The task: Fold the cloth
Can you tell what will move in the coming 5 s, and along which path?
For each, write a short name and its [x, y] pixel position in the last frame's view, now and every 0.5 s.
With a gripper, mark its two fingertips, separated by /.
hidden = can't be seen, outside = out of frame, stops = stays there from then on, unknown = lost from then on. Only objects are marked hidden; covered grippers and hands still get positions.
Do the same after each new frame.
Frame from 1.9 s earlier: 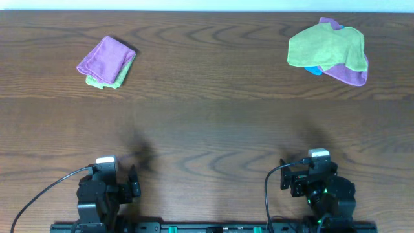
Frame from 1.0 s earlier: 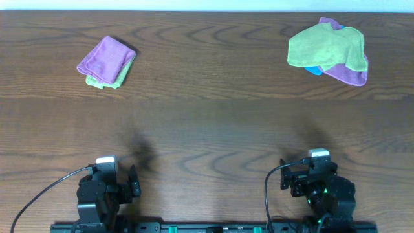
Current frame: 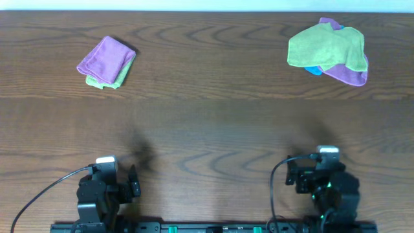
green cloth: [327, 47] [327, 47] [327, 47] [327, 47] [327, 47] [327, 47] [327, 48] [320, 56] [265, 91] [221, 125] [173, 126]
robot's right gripper: [290, 157]/[323, 157] [332, 95]/[371, 104] [353, 46]/[388, 57] [341, 48]/[369, 56] [339, 49]/[361, 55] [346, 55]/[347, 56] [357, 46]/[357, 46] [334, 41]/[334, 41] [269, 65]/[269, 65] [207, 123]/[207, 123] [181, 113]/[181, 113]

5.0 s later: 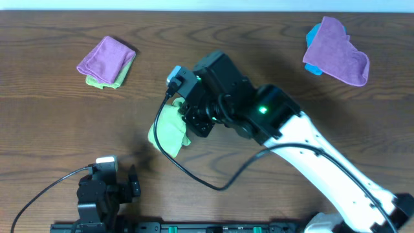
green cloth: [171, 126] [201, 120] [209, 118] stops
robot's right gripper: [180, 112]/[180, 112] [268, 83]/[302, 78] [268, 81]/[293, 79] [239, 119]/[256, 121] [216, 133]/[231, 133] [213, 137]/[227, 138] [208, 138]/[222, 139] [203, 143]/[214, 143] [208, 140]/[208, 140] [206, 126]/[206, 126] [205, 133]/[217, 129]

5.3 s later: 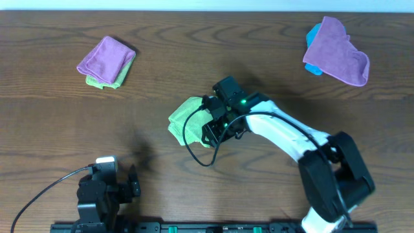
robot's right gripper: [203, 142]/[215, 135] [205, 145]/[218, 137] [201, 149]/[209, 142] [197, 154]/[210, 142] [190, 160]/[202, 143] [191, 149]/[201, 134] [194, 133]/[194, 133] [195, 124]/[195, 124] [187, 126]/[197, 113] [188, 122]/[188, 122] [189, 98]/[189, 98]

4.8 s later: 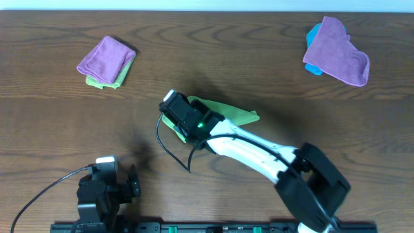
green cloth: [204, 117] [202, 111] [216, 101] [222, 99] [223, 98] [223, 98] [242, 83] stops
robot's right gripper: [191, 111]/[191, 111] [197, 89]/[197, 89] [234, 64]/[255, 53] [233, 71]/[255, 60] [227, 79]/[246, 69] [232, 73]/[232, 73] [269, 54]/[286, 51] [250, 80]/[269, 73] [261, 80]/[278, 74] [262, 85]/[278, 79] [266, 82]/[266, 82]

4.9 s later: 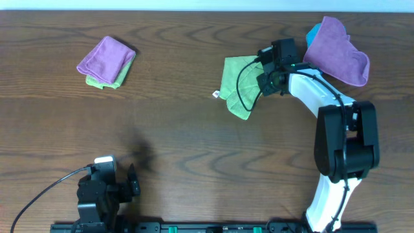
green cloth: [243, 83] [240, 84] [212, 105] [202, 128] [202, 130] [203, 128] [202, 126] [192, 111] [187, 88] [207, 78] [227, 82]
robot's left gripper: [100, 170]/[133, 166] [100, 170]/[133, 166] [100, 170]/[133, 166] [100, 170]/[133, 166] [100, 170]/[133, 166] [100, 170]/[133, 166] [101, 170]/[133, 166] [101, 170]/[133, 166] [101, 170]/[133, 166] [100, 164]/[132, 161] [99, 162]/[132, 157]
robot's right gripper: [265, 82]/[268, 81] [253, 79]/[253, 79] [208, 102]/[208, 102] [195, 126]/[206, 109] [213, 113]/[226, 107] [211, 112]/[223, 107] [204, 106]/[204, 106] [173, 70]/[173, 70] [171, 59]/[171, 59] [209, 51]/[209, 51] [237, 47]/[237, 47]

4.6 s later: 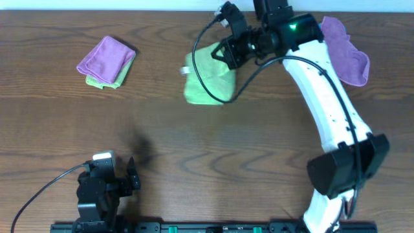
green cloth: [211, 76] [231, 83] [251, 90] [255, 92] [255, 92] [255, 92] [254, 91] [252, 90] [250, 89] [250, 70] [250, 74]
robot's left gripper: [100, 163]/[132, 159] [99, 162]/[132, 157] [99, 162]/[131, 157] [115, 153]/[146, 154] [115, 132]/[146, 131] [120, 115]/[150, 113] [121, 115]/[151, 113] [121, 115]/[151, 113] [129, 115]/[157, 114] [138, 117]/[164, 115] [141, 114]/[166, 111]
robot's right gripper: [214, 55]/[214, 55] [247, 46]/[247, 46] [270, 55]/[294, 54] [229, 72]/[245, 64] [220, 79]/[234, 67] [224, 85]/[235, 75] [223, 87]/[233, 78] [224, 86]/[224, 86] [233, 51]/[233, 51] [263, 33]/[283, 23] [232, 64]/[248, 52]

